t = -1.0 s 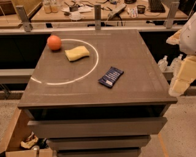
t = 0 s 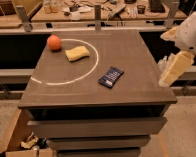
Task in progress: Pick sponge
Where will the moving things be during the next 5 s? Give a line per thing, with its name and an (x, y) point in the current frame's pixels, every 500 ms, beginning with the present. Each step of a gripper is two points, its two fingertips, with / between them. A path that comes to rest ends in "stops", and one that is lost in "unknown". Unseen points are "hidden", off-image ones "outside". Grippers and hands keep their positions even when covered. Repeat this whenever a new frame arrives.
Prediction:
robot gripper: (163, 84)/(161, 36) (152, 78)/(153, 35) (142, 73)/(145, 34) (131, 68)/(136, 33) (120, 65)/(126, 33) (109, 61)/(115, 34) (99, 60)/(103, 33) (90, 60)/(91, 33) (83, 61)/(82, 35) (80, 60)/(80, 41) (80, 57)/(80, 43)

